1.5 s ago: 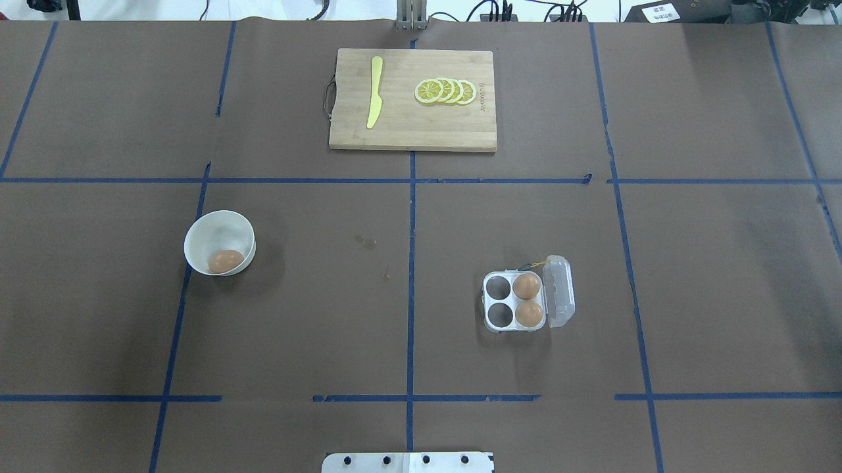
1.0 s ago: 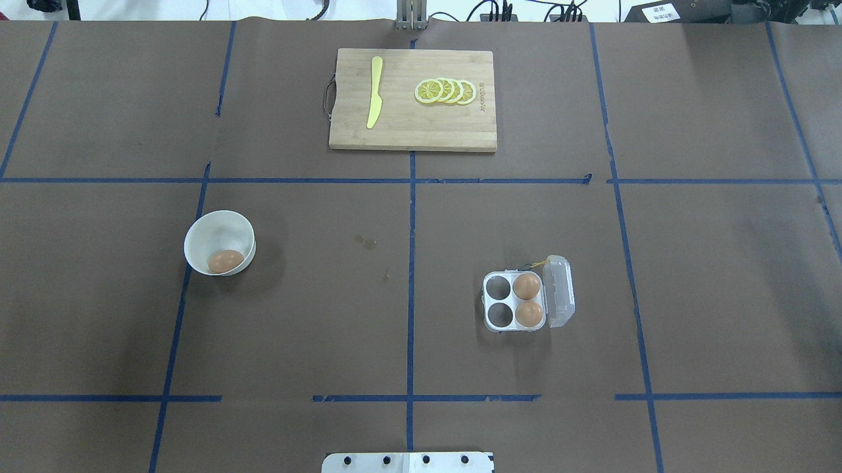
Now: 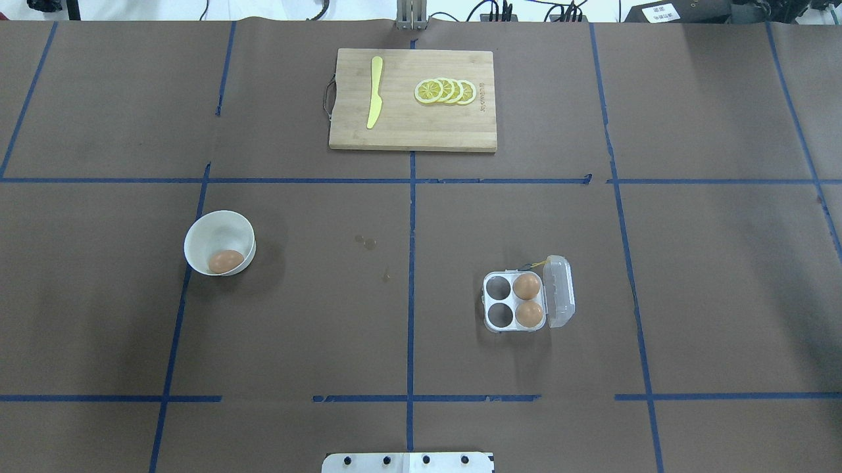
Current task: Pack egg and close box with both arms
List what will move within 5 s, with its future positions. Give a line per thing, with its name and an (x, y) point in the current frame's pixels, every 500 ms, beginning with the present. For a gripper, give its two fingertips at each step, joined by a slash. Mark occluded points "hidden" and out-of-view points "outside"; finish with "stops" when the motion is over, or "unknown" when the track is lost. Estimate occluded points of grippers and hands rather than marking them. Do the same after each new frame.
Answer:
robot's left gripper: outside outside outside outside (25, 111)/(59, 147) (127, 168)/(154, 207) (178, 206)/(200, 244) (201, 217)/(220, 253) (206, 227)/(224, 262) (205, 229)/(223, 263) (212, 238)/(229, 272)

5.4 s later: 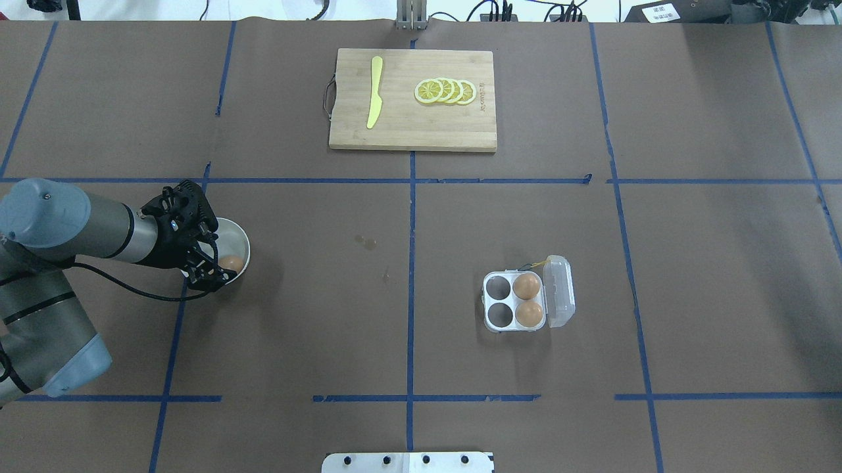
brown egg: (226, 264) (225, 264) (222, 262) (217, 237) (212, 211) (244, 199) (300, 195) (356, 198) (421, 248) (474, 293) (500, 298)
robot's left gripper: (218, 243)/(234, 278) (220, 248)/(234, 277) (220, 250)/(233, 277) (221, 253)/(230, 273) (209, 219)/(220, 238) (226, 182)/(238, 201) (280, 173)/(291, 194) (358, 186)/(369, 209) (420, 231)/(432, 254) (472, 283)/(486, 307) (497, 286)/(510, 310)

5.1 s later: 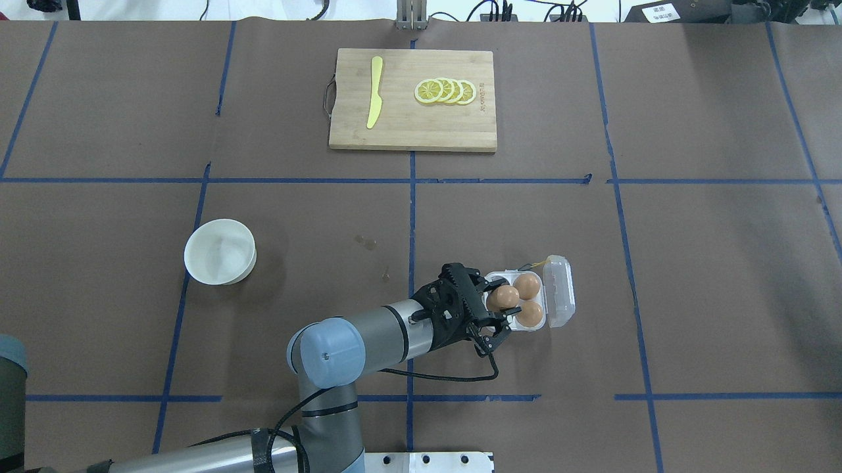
robot's left gripper: (501, 286)/(514, 310) (509, 288)/(522, 311) (505, 286)/(523, 319) (503, 279)/(527, 323) (503, 248)/(531, 289) (467, 201)/(503, 237) (353, 147)/(391, 185) (141, 18)/(186, 66) outside outside outside

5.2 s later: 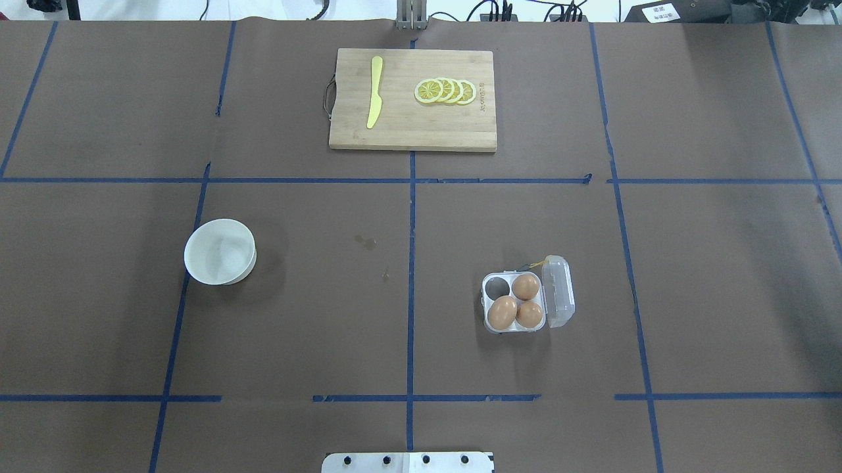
robot's right gripper: outside (770, 210)/(812, 199) (670, 270)/(716, 262) (563, 309)/(611, 304) (505, 289)/(552, 287) (528, 265)/(575, 267) (608, 245)/(656, 239) (753, 210)/(798, 196) outside outside outside

